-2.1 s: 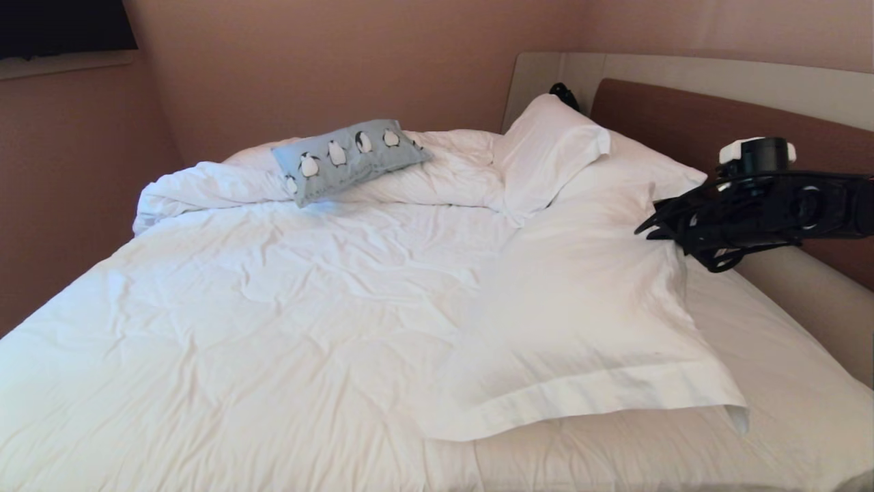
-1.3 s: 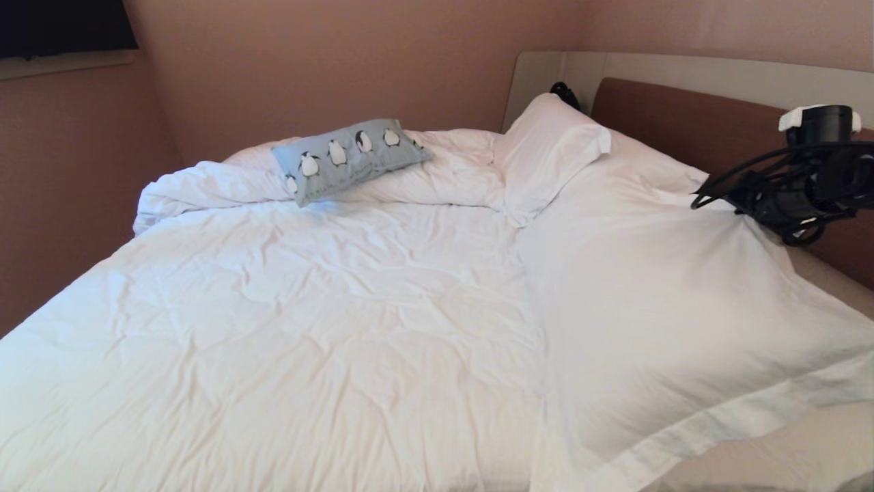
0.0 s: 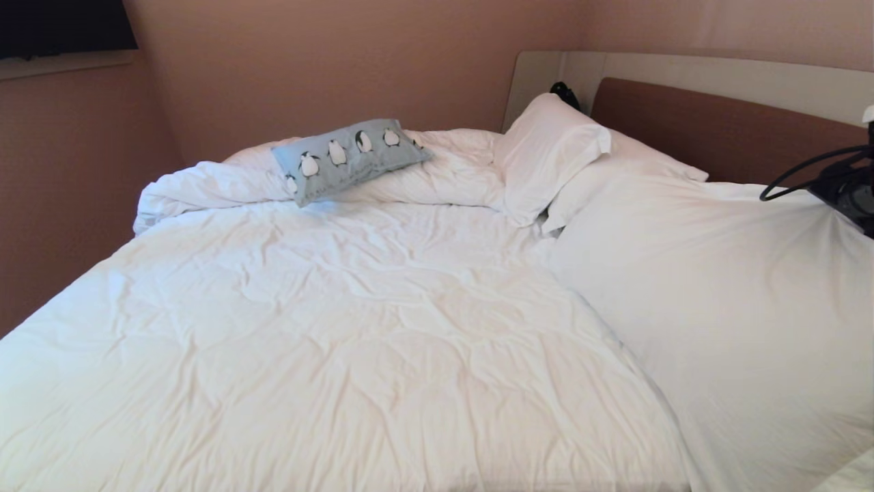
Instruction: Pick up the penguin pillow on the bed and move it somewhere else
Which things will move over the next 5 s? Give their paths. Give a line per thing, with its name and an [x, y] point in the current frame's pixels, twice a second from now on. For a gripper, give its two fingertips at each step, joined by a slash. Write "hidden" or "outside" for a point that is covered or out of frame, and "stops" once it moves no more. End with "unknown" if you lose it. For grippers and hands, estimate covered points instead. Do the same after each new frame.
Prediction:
robot's right gripper: [841, 173]/[842, 173] [853, 179]/[854, 179] [841, 172]/[871, 189] [809, 175]/[862, 202] [754, 194]/[786, 206] [693, 220]/[694, 220] [652, 235]/[653, 235] [638, 251]/[638, 251] [638, 263]/[638, 263] [666, 250]/[666, 250] [678, 235]/[678, 235]

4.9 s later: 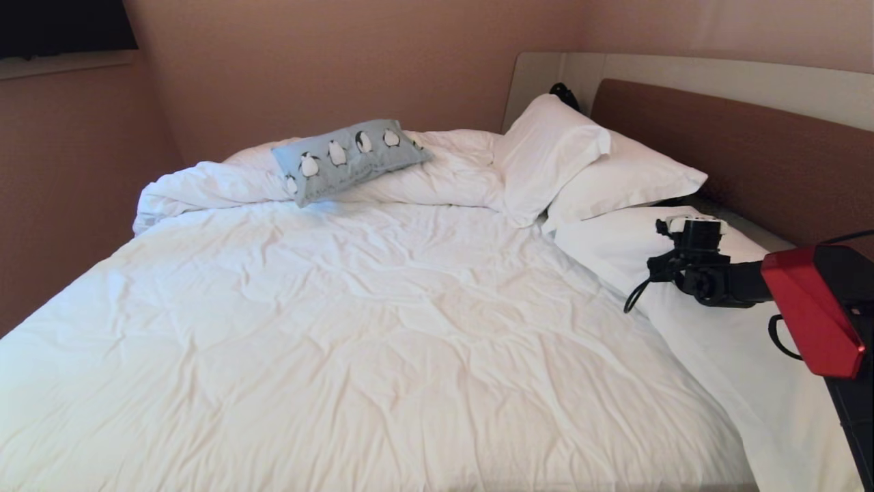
robot's right gripper: [676, 239]/[676, 239] [679, 212]/[679, 212] [679, 173]/[680, 173] [719, 130]/[720, 130] [843, 96]/[843, 96] outside stops

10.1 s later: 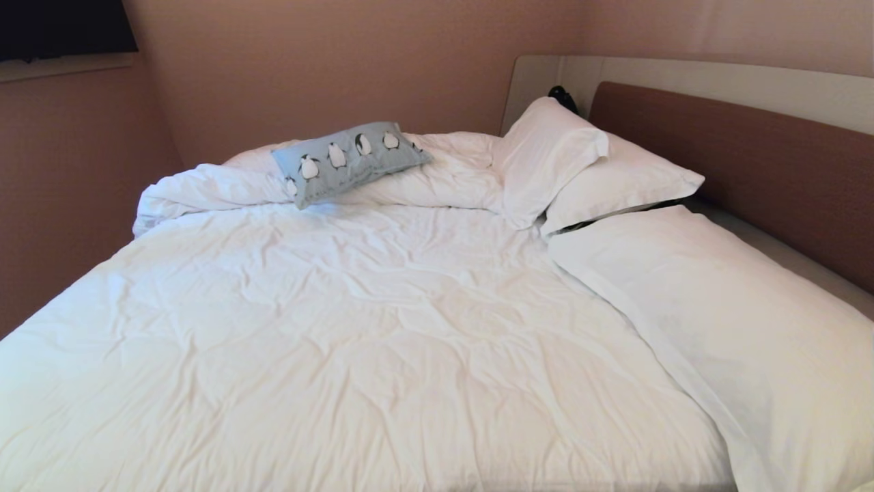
robot's right gripper: outside [603, 251]/[603, 250] outside outside [776, 209]/[776, 209] [715, 199]/[715, 199] [732, 209]/[732, 209] [724, 226]/[740, 227] [713, 232]/[761, 234] [700, 276]/[759, 276] [685, 301]/[743, 302]

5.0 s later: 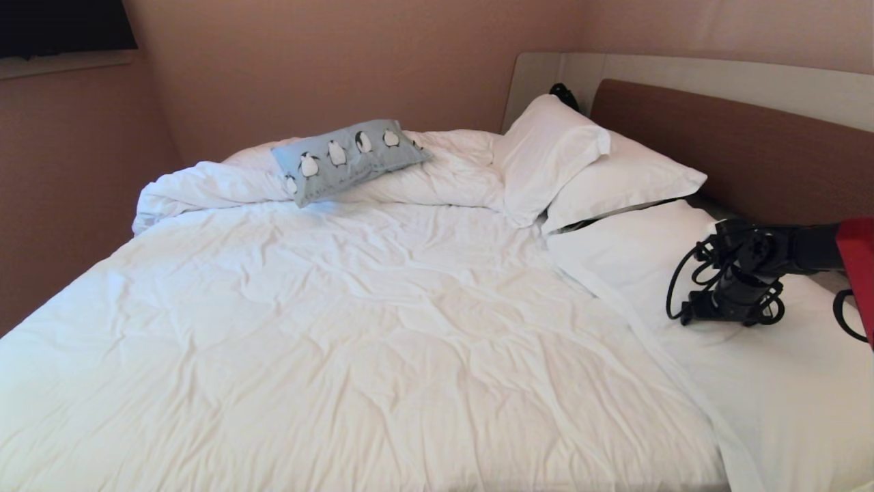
large white pillow: [739, 332] [737, 333] [736, 333] [736, 333] [736, 333] [736, 332] [738, 330] [741, 326] [742, 320] [744, 314] [749, 310]
robot's right gripper: [685, 301]/[743, 302] [680, 318]/[736, 318] [678, 325]/[734, 324] [678, 327]/[733, 326] [692, 326]/[720, 325] [703, 318]/[715, 318] [715, 288]/[717, 288] [714, 257]/[714, 257] [720, 237]/[720, 237] [741, 213]/[741, 213] [763, 191]/[764, 191]

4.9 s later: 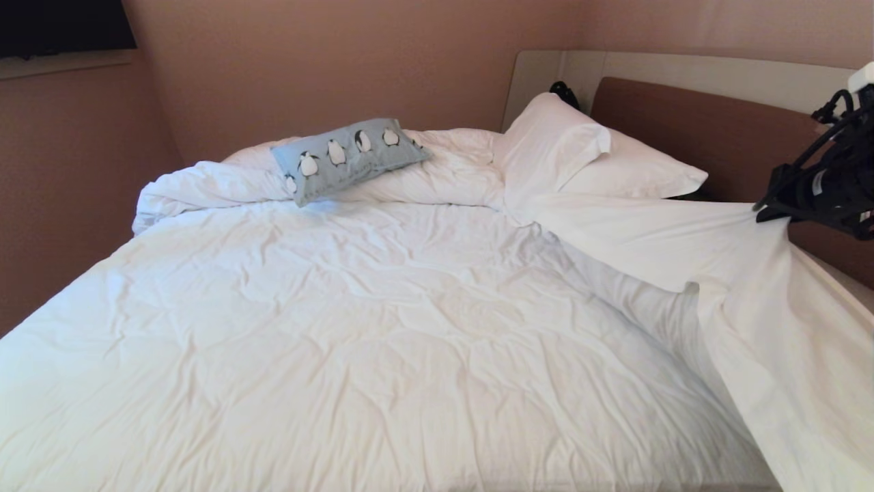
large white pillow: [748, 310] [752, 309] [761, 297] [770, 277] [783, 277] [793, 276] [793, 273] [787, 279] [789, 275] [798, 292] [803, 312]
robot's right gripper: [760, 194]/[760, 194] [788, 171]/[788, 172] [830, 146]/[830, 146] outside outside outside outside outside outside outside outside

